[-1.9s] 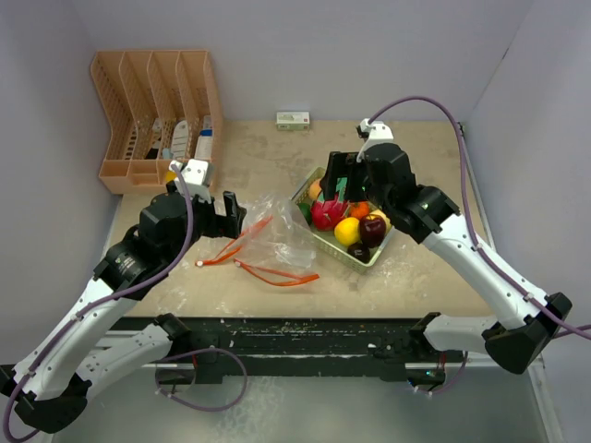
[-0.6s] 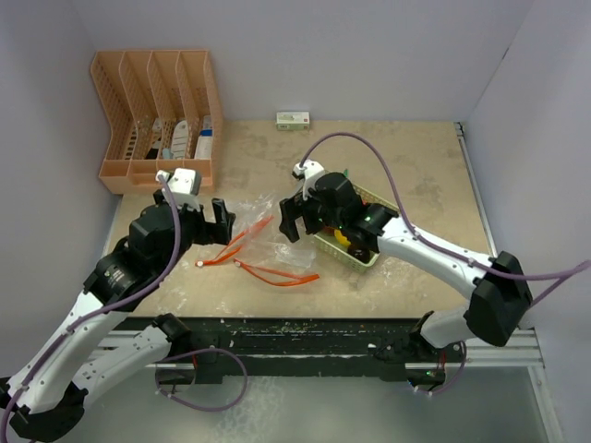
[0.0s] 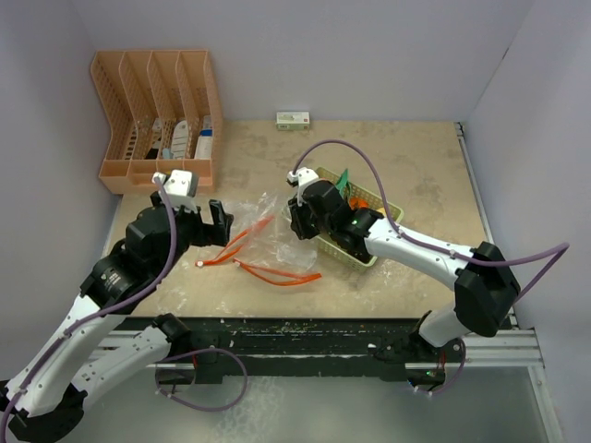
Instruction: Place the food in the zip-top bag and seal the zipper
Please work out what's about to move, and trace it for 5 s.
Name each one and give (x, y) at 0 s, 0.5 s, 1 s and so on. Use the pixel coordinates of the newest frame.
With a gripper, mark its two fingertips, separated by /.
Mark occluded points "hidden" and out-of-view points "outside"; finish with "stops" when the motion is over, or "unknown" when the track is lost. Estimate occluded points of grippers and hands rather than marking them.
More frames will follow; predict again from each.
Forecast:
clear zip-top bag with orange zipper: (279, 242) (295, 231) (299, 170) (293, 143) (281, 143) (272, 147) (269, 160) (261, 169) (260, 181) (261, 183) (265, 177)
robot's left gripper: (195, 209)/(231, 215) (194, 209)/(230, 216) (216, 207)/(247, 219) (249, 208)/(273, 224) (256, 195)/(276, 213) (258, 191)/(274, 209) (266, 192)/(266, 192) (254, 186)/(254, 186) (250, 191)/(250, 191) (255, 192)/(255, 192) (261, 190)/(261, 190)
robot's right gripper: (293, 226)/(298, 222) (308, 212)/(308, 212) (318, 163)/(319, 163) (317, 139)/(317, 139) (309, 133)/(309, 133) (300, 143)/(300, 143) (298, 166)/(298, 166) (306, 191)/(325, 197) (308, 207)/(332, 200) (268, 216)/(289, 203) (251, 222)/(273, 209)

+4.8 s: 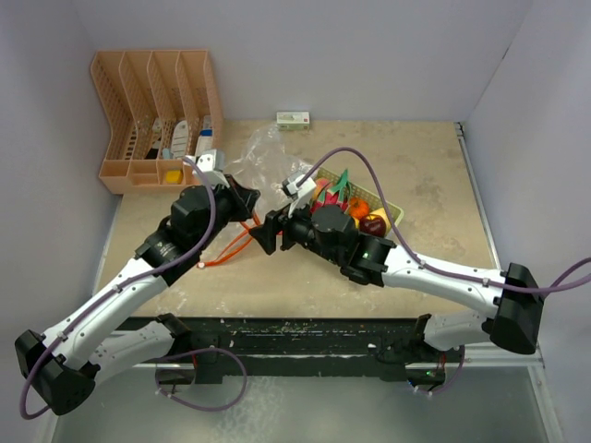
clear zip-top bag with orange zipper: (261, 181) (271, 171) (279, 161) (277, 160) (270, 164) (269, 160) (266, 168) (269, 168) (274, 162) (275, 168) (278, 176)
robot's left gripper: (258, 191)/(258, 191) (265, 191)/(265, 191) (270, 188)/(270, 188) (268, 186)/(268, 186) (268, 181)/(268, 181) (266, 180)/(266, 180) (261, 195)/(267, 193) (250, 206)/(271, 219) (246, 203)/(271, 209) (243, 186)/(266, 187) (255, 184)/(260, 184)
robot's right gripper: (250, 228)/(271, 214) (255, 211)/(277, 202) (261, 203)/(275, 198) (272, 199)/(291, 193) (260, 220)/(285, 205) (267, 202)/(293, 194) (285, 192)/(285, 192) (295, 176)/(295, 176) (295, 172)/(295, 172) (293, 177)/(293, 177) (299, 186)/(299, 186)

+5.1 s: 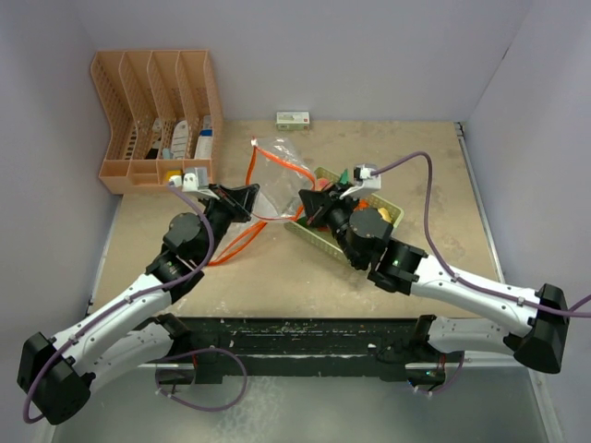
clear zip-top bag with orange zipper: (280, 179) (256, 183) (231, 190) (222, 201) (231, 213) (238, 220) (238, 220) (240, 220) (244, 220) (247, 214) (251, 216)
pink dragon fruit with green leaves: (330, 208) (330, 208) (330, 208) (330, 208) (330, 208) (330, 208) (333, 208) (329, 201) (313, 194) (281, 210) (272, 211)
robot's left gripper: (256, 183)/(256, 183) (223, 176)/(223, 176) (203, 183)/(203, 183) (192, 191)/(192, 191) (218, 202)/(218, 202) (225, 204)/(225, 204) (224, 204)/(224, 204) (226, 205)/(226, 205) (236, 206)/(236, 206) (244, 201)/(244, 201) (249, 202)/(249, 202)
robot's right gripper: (302, 190)/(302, 190) (303, 201)/(320, 202) (307, 201)/(339, 195) (323, 170)/(355, 177) (326, 176)/(354, 183) (329, 182)/(351, 187) (344, 182)/(344, 182) (350, 163)/(350, 163) (325, 162)/(325, 162) (289, 179)/(289, 179) (279, 177)/(280, 177)

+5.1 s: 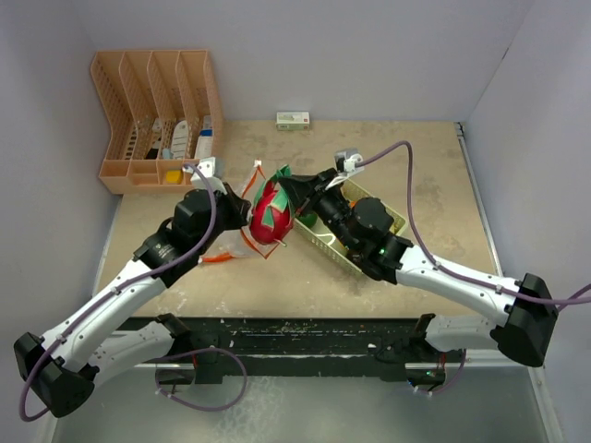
clear zip-top bag with orange zipper: (251, 216) (256, 212) (261, 216) (264, 219) (271, 222) (261, 237) (260, 242) (258, 239) (257, 238) (257, 237) (272, 215)
clear zip-top bag with orange zipper: (235, 233) (233, 234) (234, 234) (235, 235) (236, 239) (239, 243) (240, 244) (240, 244) (240, 244) (240, 244) (246, 236)
pink dragon fruit with green leaves: (272, 211) (280, 217) (280, 223) (284, 224) (294, 209) (283, 231) (274, 236) (269, 231) (268, 230) (265, 229) (284, 229)
robot's left gripper: (250, 202)/(250, 202) (251, 197)/(251, 197) (268, 199)/(268, 199) (273, 200)/(273, 200) (280, 217)/(280, 217) (287, 203)/(287, 203) (281, 208)/(281, 208) (270, 199)/(270, 199) (264, 192)/(264, 192) (263, 192)/(263, 192) (239, 210)/(239, 210)
robot's right gripper: (280, 176)/(280, 176) (296, 186)/(296, 186) (293, 183)/(293, 183) (283, 195)/(284, 195) (305, 171)/(305, 171) (296, 199)/(296, 199) (285, 203)/(315, 198) (305, 211)/(328, 207) (295, 228)/(314, 221) (301, 229)/(301, 229) (298, 177)/(298, 177)

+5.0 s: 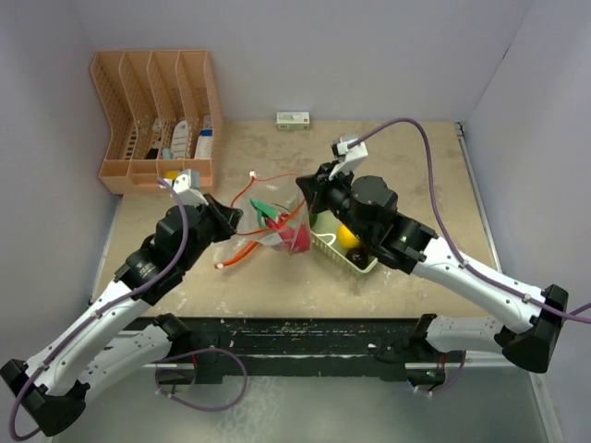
clear zip-top bag with orange zipper: (272, 215) (251, 215) (257, 235) (256, 233) (255, 231) (255, 231) (253, 229) (255, 229) (255, 229) (256, 232) (257, 236)
pink dragon fruit with green leaves: (284, 229) (242, 227) (241, 236) (240, 236) (239, 236) (239, 236) (241, 236) (245, 236) stops
dark red apple: hidden hidden hidden hidden (372, 240) (372, 229) (289, 212) (263, 209) (264, 227) (265, 238) (265, 247)
yellow lemon: (350, 235) (350, 235) (350, 235) (347, 234) (344, 232) (335, 233) (333, 234) (332, 234) hidden hidden (332, 235)
robot's left gripper: (240, 210)/(240, 210) (218, 198)/(218, 198) (237, 225)/(237, 225) (242, 218)/(242, 218) (243, 218)/(243, 218) (241, 219)/(241, 219) (242, 215)/(242, 215) (243, 212)/(243, 212) (240, 212)/(240, 212) stops
robot's right gripper: (299, 178)/(299, 178) (293, 185)/(297, 184) (315, 211)/(351, 209) (366, 215)/(399, 224) (363, 229)/(391, 236) (363, 216)/(388, 221) (277, 208)/(297, 198) (250, 208)/(270, 198) (243, 209)/(272, 195) (284, 200)/(318, 192) (343, 245)/(373, 247)

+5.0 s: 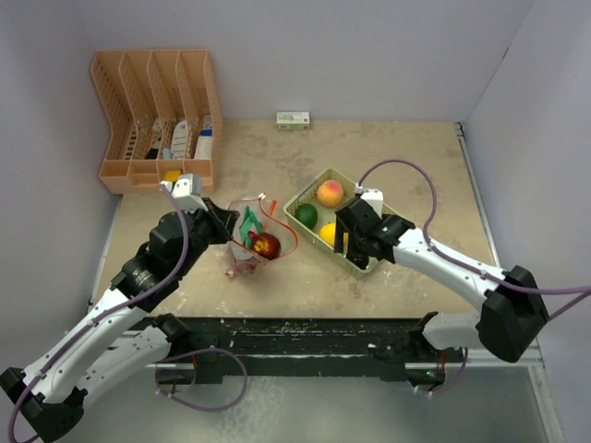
clear zip-top bag with orange zipper: (257, 235) (255, 239) (254, 241) (254, 241) (254, 241) (252, 242) (247, 246) (243, 248) (247, 244) stops
light green plastic basket: (345, 221) (347, 226) (347, 231) (347, 231) (348, 232) (348, 236) (350, 242) (350, 242) (350, 242) (350, 242) (354, 246)
pink dragon fruit with green leaves: (247, 238) (246, 242) (246, 244) (246, 244) (246, 244) (244, 245) (238, 250) (234, 251) (236, 249) stops
dark red apple: (265, 246) (262, 252) (261, 255) (261, 255) (261, 255) (259, 256) (251, 261) (248, 263) (253, 260) stops
dark purple mangosteen: (357, 258) (357, 265) (355, 269) (355, 269) (356, 272) (354, 277) (354, 283) (353, 257) (361, 269) (365, 276) (362, 282)
yellow lemon: (332, 234) (332, 236) (337, 246) (336, 246) (333, 243) (334, 246) (333, 252) (329, 249) (333, 254) (334, 256) (338, 252)
green lime: (307, 215) (308, 218) (311, 221) (309, 221) (311, 222) (311, 223) (312, 226) stops
peach: (330, 193) (332, 197) (336, 202) (336, 202) (337, 204) (339, 207) (342, 211) stops
yellow pear: hidden hidden hidden (380, 248) hidden hidden (384, 261) (382, 259) (383, 260) (383, 262) hidden
robot's left gripper: (237, 211)/(237, 211) (233, 213)/(233, 213) (230, 214)/(230, 214) (230, 214)/(230, 214) (230, 214)/(230, 214) (228, 213)/(228, 213) (224, 213)/(224, 213) (222, 214)/(222, 214) (238, 208)/(238, 208) (238, 207)/(238, 207) (230, 210)/(230, 210)
robot's right gripper: (343, 245)/(373, 246) (344, 250)/(369, 252) (355, 253)/(356, 253) (353, 230)/(360, 230) (343, 263)/(370, 263) (342, 268)/(360, 268) (340, 276)/(360, 276) (341, 239)/(360, 239) (337, 213)/(347, 213) (347, 264)/(376, 264) (346, 279)/(373, 282)

